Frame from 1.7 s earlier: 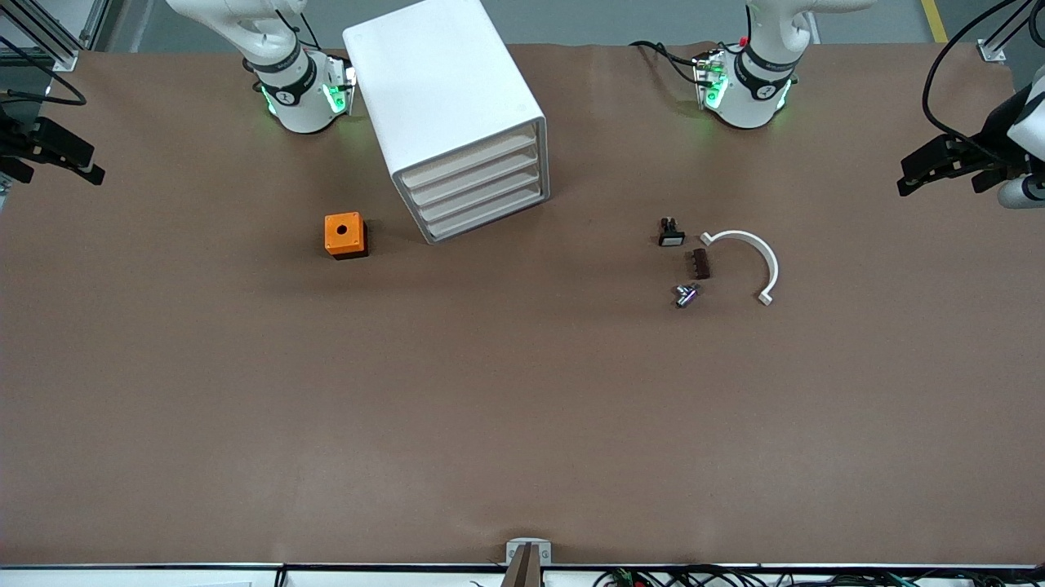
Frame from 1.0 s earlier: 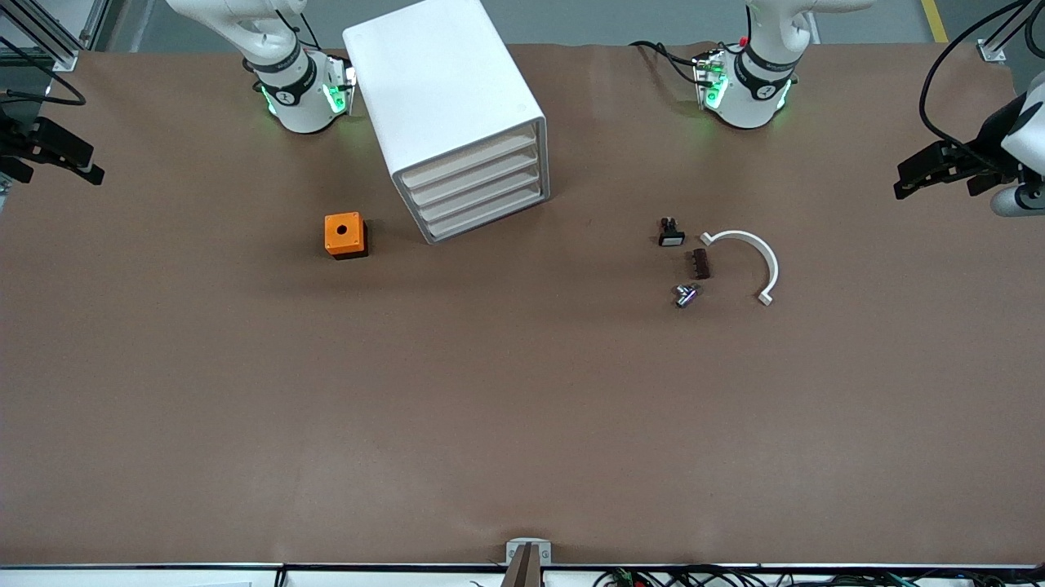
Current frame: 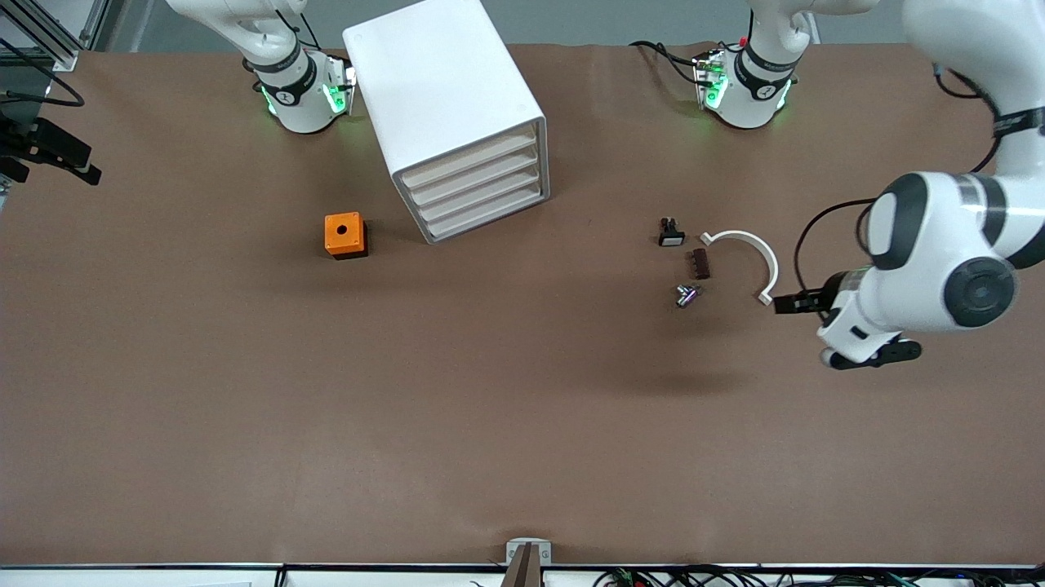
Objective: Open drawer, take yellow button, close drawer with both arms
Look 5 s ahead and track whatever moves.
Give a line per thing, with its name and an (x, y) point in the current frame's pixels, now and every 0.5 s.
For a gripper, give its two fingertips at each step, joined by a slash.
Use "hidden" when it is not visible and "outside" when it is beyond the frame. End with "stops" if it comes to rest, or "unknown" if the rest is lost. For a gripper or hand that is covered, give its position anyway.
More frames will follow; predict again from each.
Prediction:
robot's left gripper: (782, 301)/(833, 293) (684, 308)/(721, 275) (615, 292)/(635, 246) (576, 277)/(580, 233) (542, 217)/(544, 181) (523, 187)/(523, 171) (513, 167)/(514, 151) (509, 148)/(510, 133) (510, 135)/(510, 128) (510, 133)/(510, 130) (514, 142)/(514, 138)
robot's right gripper: (29, 177)/(97, 179) (26, 176)/(94, 179) (26, 176)/(94, 179) (26, 176)/(94, 179) (26, 176)/(95, 179) (29, 176)/(97, 179) (32, 176)/(99, 178) (32, 174)/(99, 177) (24, 171)/(92, 174) (37, 189)/(102, 193) (75, 235)/(134, 239)

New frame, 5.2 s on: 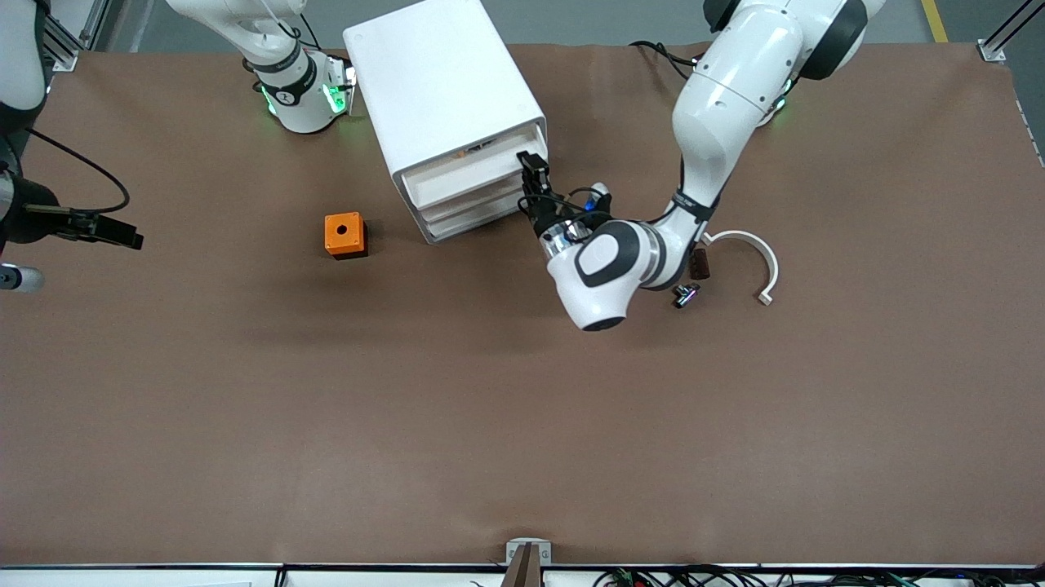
white drawer: (459, 126) (472, 157) (480, 175) (484, 184) stops
yellow push button: (475, 135) (488, 163) (495, 180) (499, 190) (500, 191) (500, 191) (497, 192) (491, 195) (485, 198) (406, 246) (290, 306)
robot's left gripper: (520, 154)/(520, 150) (534, 180)/(534, 174) (546, 199)/(546, 193) (556, 213)/(557, 206) (560, 232)/(565, 204) (588, 266)/(609, 225) (614, 290)/(647, 253) (611, 340)/(646, 307) (604, 354)/(643, 323) (585, 351)/(625, 322) (561, 342)/(604, 318)
robot's right gripper: (81, 234)/(139, 242) (205, 217)/(255, 244) (344, 185)/(385, 222) (433, 179)/(468, 217) (469, 172)/(503, 208) (486, 171)/(519, 204) (490, 169)/(524, 202) (498, 180)/(516, 197) (496, 184)/(511, 198) (413, 229)/(432, 242) (274, 296)/(296, 305)

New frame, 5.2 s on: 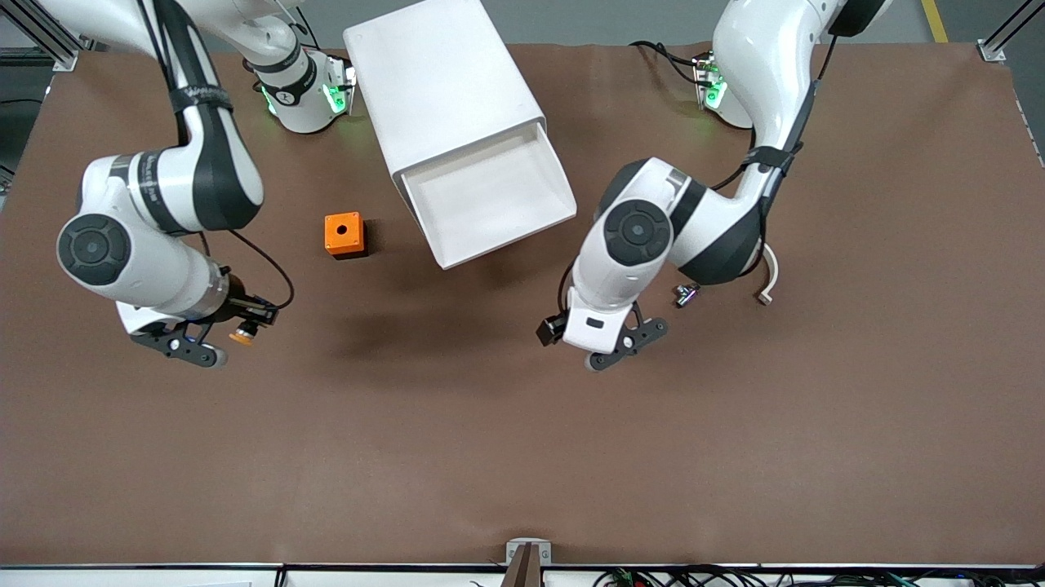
white drawer: (485, 184) (485, 184) (484, 182) (480, 177) (470, 154) (461, 137) (455, 124) (448, 108) (446, 100) stops
yellow push button: (250, 324) (210, 338) (199, 341) (205, 345) (209, 346) stops
robot's left gripper: (553, 337)/(597, 313) (519, 313)/(562, 288) (494, 290)/(537, 267) (474, 267)/(516, 244) (462, 239)/(502, 216) (456, 229)/(494, 204) (448, 219)/(485, 192) (443, 205)/(479, 178) (440, 199)/(477, 172) (439, 197)/(475, 169) (464, 240)/(499, 210)
robot's right gripper: (251, 308)/(272, 316) (208, 326)/(228, 330) (194, 329)/(213, 333) (200, 338)/(219, 340) (203, 337)/(221, 339) (202, 336)/(226, 339) (170, 328)/(214, 331) (101, 253)/(154, 256) (44, 199)/(105, 202) outside/(65, 178) (19, 159)/(85, 161)

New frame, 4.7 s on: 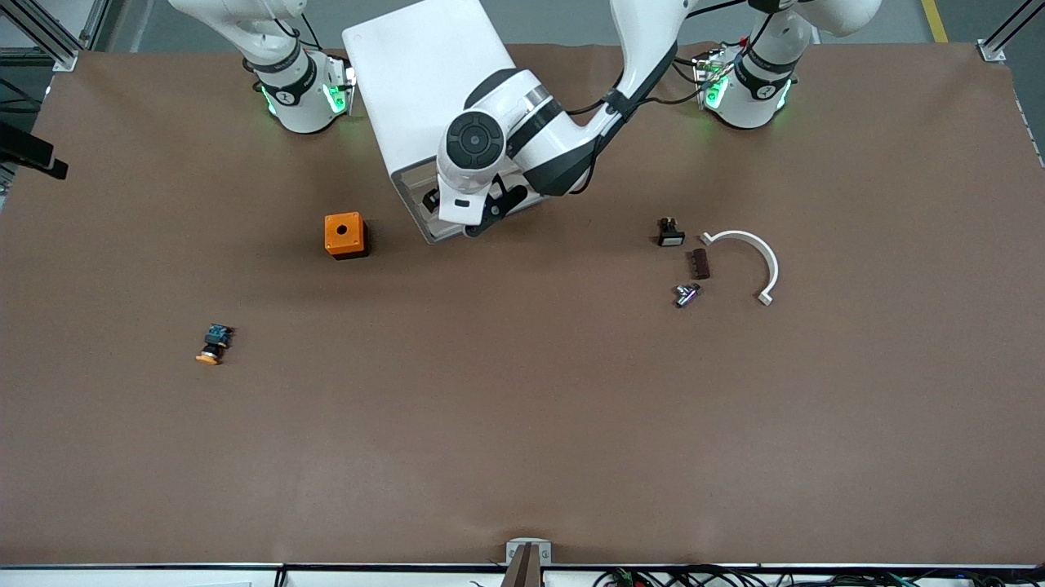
robot's left gripper: (440, 199)/(475, 171) (489, 274)/(525, 242) (610, 293)/(655, 260) (725, 247)/(779, 218) (824, 213)/(885, 194) (877, 207)/(940, 193) (875, 240)/(937, 227) (915, 237)/(981, 228) (926, 215)/(994, 207) (919, 204)/(987, 197) (911, 204)/(979, 198)
robot's right gripper: outside/(64, 172) (20, 160)/(87, 162) (15, 171)/(83, 173) (26, 166)/(94, 167) (20, 168)/(87, 169) (24, 168)/(91, 170) stops

